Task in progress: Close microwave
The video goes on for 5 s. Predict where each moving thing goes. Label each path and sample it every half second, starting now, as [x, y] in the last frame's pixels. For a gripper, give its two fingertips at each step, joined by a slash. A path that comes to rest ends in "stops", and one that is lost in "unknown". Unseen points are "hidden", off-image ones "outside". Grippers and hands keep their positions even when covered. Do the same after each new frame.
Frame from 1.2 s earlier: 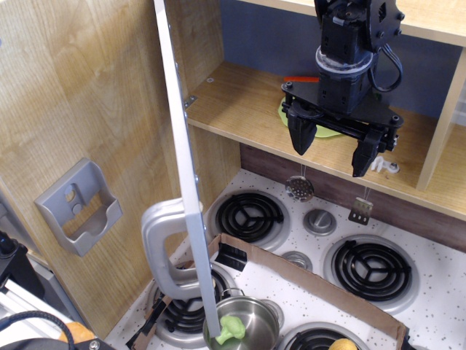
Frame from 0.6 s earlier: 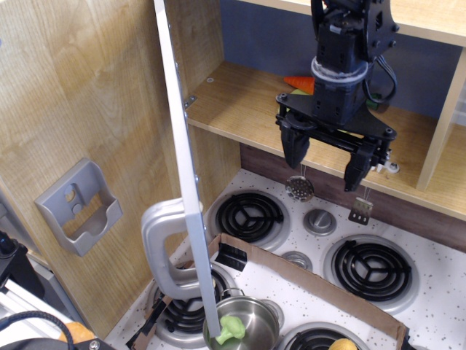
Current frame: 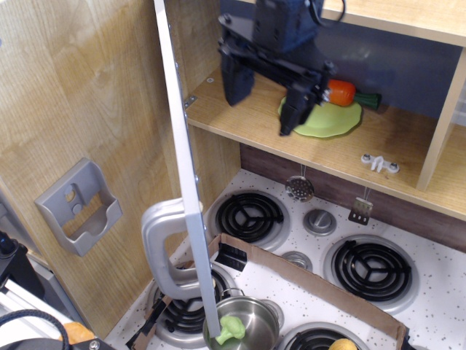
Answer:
gray microwave door: [183, 151] [183, 151] [183, 151] [183, 151] [191, 150] [211, 147] [242, 135] [274, 119] [291, 103] [296, 96] [298, 91]
black robot gripper: [233, 104]/[285, 134] [178, 39]/[220, 77] [145, 29]/[183, 68] [113, 50]/[152, 86] [111, 81]/[153, 117] [132, 119]/[175, 148] [179, 127]/[220, 153] [228, 126]/[267, 152] [254, 120]/[290, 147] [262, 108]/[297, 136] [267, 99]/[301, 128]

